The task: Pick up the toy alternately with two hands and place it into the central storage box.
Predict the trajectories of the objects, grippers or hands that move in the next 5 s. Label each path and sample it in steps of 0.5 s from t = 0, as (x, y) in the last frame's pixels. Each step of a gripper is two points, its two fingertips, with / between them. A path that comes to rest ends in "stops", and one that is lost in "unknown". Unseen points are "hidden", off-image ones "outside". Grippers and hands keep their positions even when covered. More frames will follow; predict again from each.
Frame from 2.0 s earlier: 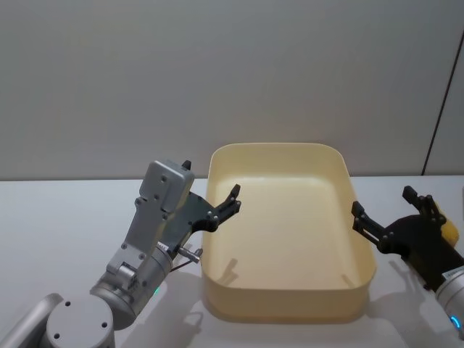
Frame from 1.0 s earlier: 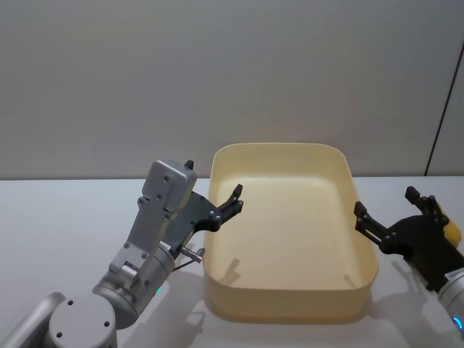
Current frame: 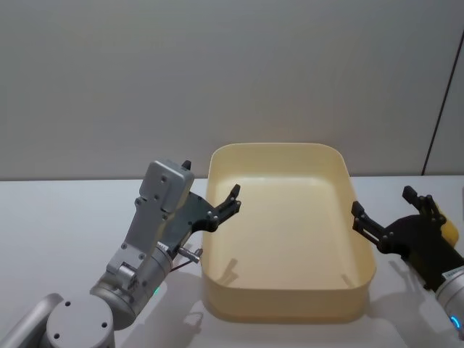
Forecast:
orange toy tiger: hidden hidden hidden hidden (154, 242) (154, 242) (154, 242) (156, 241) (156, 229) (165, 195) (189, 161)
left gripper: (188, 163)/(237, 187) (188, 163)/(237, 187) (171, 174)/(222, 194) (142, 204)/(195, 219) (120, 229)/(173, 241) (125, 237)/(174, 248) (132, 238)/(178, 247) (142, 241)/(169, 246) (144, 231)/(164, 235) (153, 197)/(171, 202) (177, 163)/(194, 170)

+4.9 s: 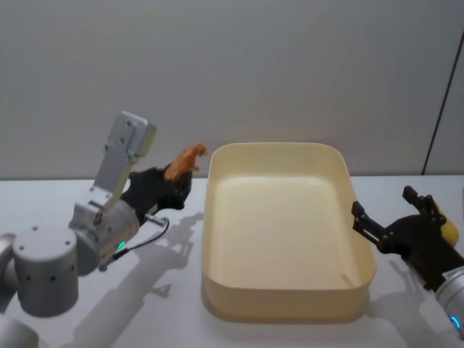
orange toy tiger: (183, 165) (214, 148) (240, 165) (252, 218) (250, 218) stops
left gripper: (171, 167)/(188, 173) (202, 149)/(217, 157) (224, 154)/(241, 166) (236, 158)/(255, 176) (235, 158)/(256, 179) (235, 158)/(258, 183) stops
right gripper: (356, 205)/(407, 190) (357, 205)/(408, 190) (359, 205)/(410, 190) (359, 205)/(410, 190) (358, 205)/(409, 190) (357, 205)/(408, 190) (367, 214)/(416, 198) (394, 235)/(438, 218) (422, 257)/(460, 239) (420, 273)/(462, 249) (405, 268)/(443, 253)

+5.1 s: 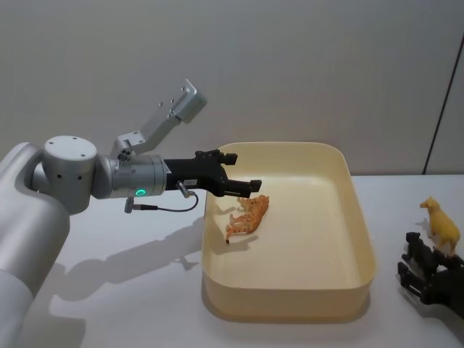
black toy panther: (421, 259) (413, 259) (416, 227) (399, 190) (359, 188) (336, 237) (334, 250) stops
right gripper: (402, 266)/(438, 254) (406, 266)/(425, 257) (409, 235)/(428, 227) (392, 200)/(410, 192) (350, 180)/(369, 170) (319, 179)/(347, 161) (344, 184)/(383, 162) (384, 197)/(428, 175) (421, 216)/(459, 198) (429, 230)/(463, 213) (423, 234)/(463, 219)

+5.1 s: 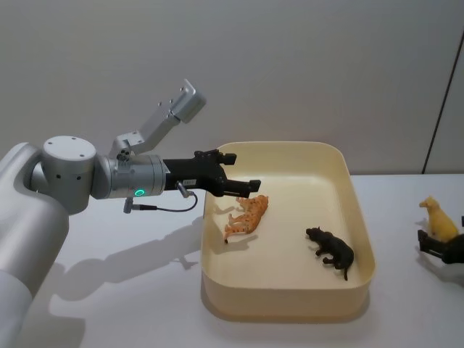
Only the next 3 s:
yellow toy animal: (442, 227) (441, 226) (438, 220) (424, 200) (389, 202) (354, 204) (326, 205)
right gripper: (421, 234)/(463, 220) (424, 231)/(456, 222) (430, 225)/(453, 221) (416, 203)/(439, 197) (379, 191)/(405, 181) (342, 178)/(371, 164) (312, 168)/(344, 151)

